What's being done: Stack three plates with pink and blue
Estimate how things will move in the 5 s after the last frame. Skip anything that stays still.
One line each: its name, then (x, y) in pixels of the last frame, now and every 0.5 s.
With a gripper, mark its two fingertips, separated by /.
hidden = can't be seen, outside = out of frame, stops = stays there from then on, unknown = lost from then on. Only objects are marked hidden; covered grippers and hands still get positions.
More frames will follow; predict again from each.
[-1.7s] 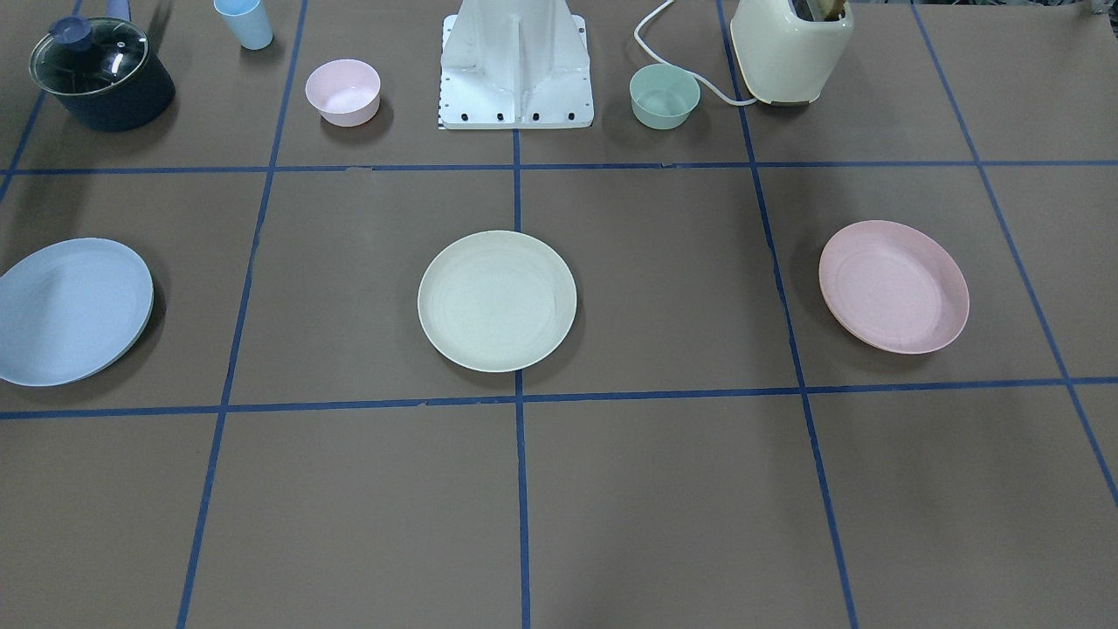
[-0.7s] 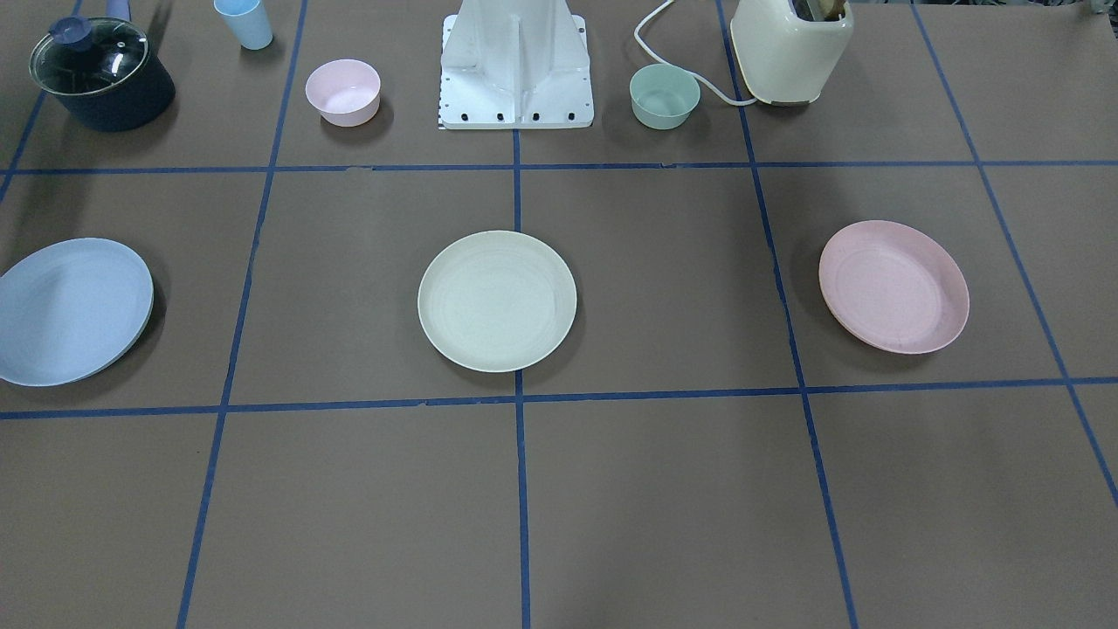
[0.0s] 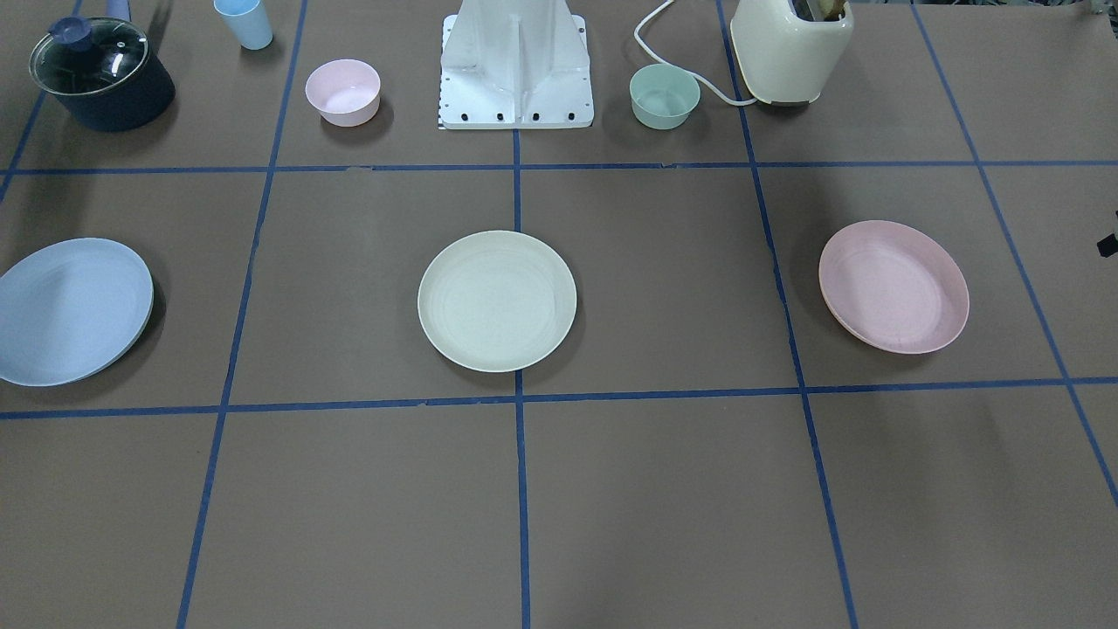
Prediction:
pink plate: (894, 287) (894, 287) (894, 287) (892, 286) (889, 284) (886, 283) (860, 279) (828, 274) (797, 269) (700, 260) (647, 259)
robot's left gripper: outside/(1102, 253) (1102, 273)/(1050, 264) (1017, 278)/(969, 274) (977, 280)/(935, 278) (962, 284)/(943, 283) (952, 282)/(950, 282) (953, 272)/(951, 271) (935, 273)/(932, 273) (884, 252)/(882, 252) (769, 236)/(767, 236) (734, 235)/(731, 235)
robot's right gripper: outside outside outside outside outside outside outside outside outside (4, 305)/outside (20, 303)/outside

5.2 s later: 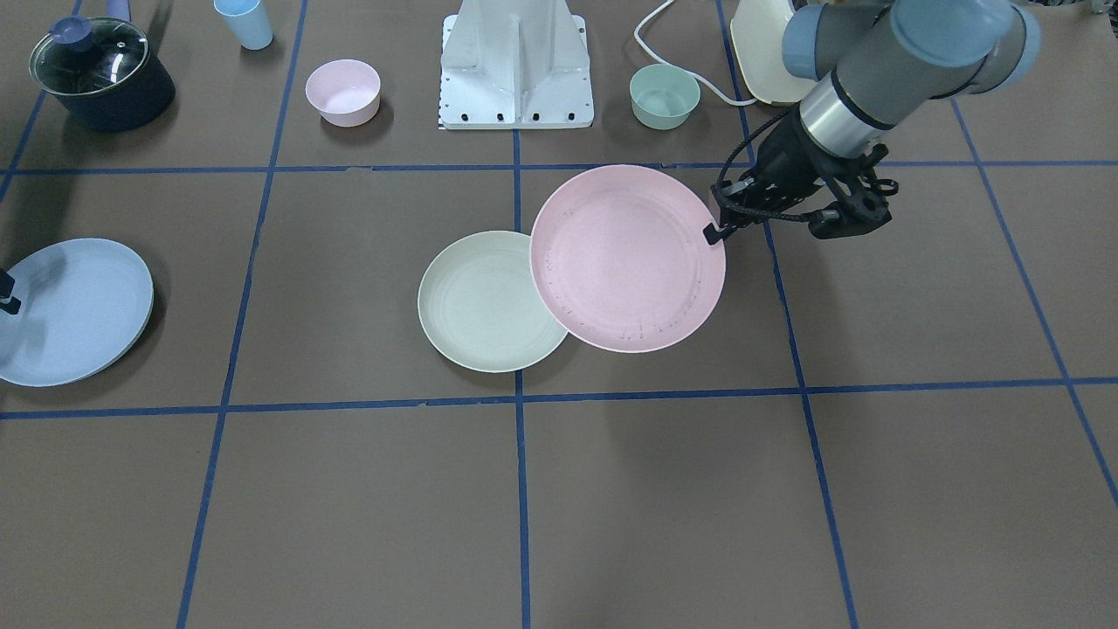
pink plate: (627, 259) (581, 270) (535, 281) (511, 290) (493, 298) (494, 299) (494, 299) (494, 299) (494, 299) (494, 299) hidden
blue plate: (66, 311) (78, 308) (89, 304) (91, 296) (94, 290) (145, 293) (266, 305) (380, 315) (432, 300) (485, 285) (496, 286)
robot's left gripper: (711, 239)/(709, 239) (667, 257)/(665, 257) (612, 257)/(609, 258) (577, 265)/(575, 266) (575, 271)/(558, 274) (623, 255)/(573, 260) (703, 248)/(643, 243) (815, 254)/(750, 248) (881, 266)/(813, 261) stops
robot's right gripper: (18, 305)/outside (2, 308)/outside (9, 303)/(4, 304) (12, 295)/(9, 295) (10, 287)/(7, 288) (28, 293)/(25, 294) (145, 301)/(142, 301) (305, 306)/(302, 306) (401, 280)/(398, 281) (421, 272)/(418, 273) (424, 282)/(391, 284)

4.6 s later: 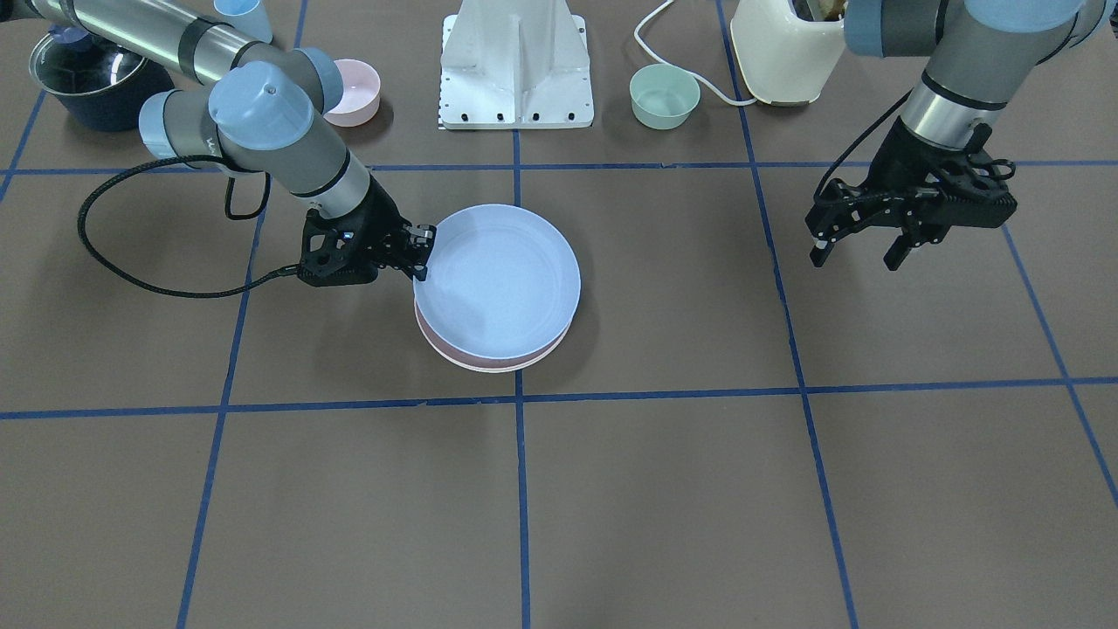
robot's left gripper: (886, 267)/(817, 263) (889, 267)/(821, 263) (978, 276)/(902, 269) outside/(1077, 264) outside/(1111, 242) outside/(1116, 263) outside outside stops
robot's right gripper: (421, 273)/(417, 273) (417, 288)/(373, 289) (284, 307)/(217, 314) (32, 302)/outside outside outside outside outside outside outside outside

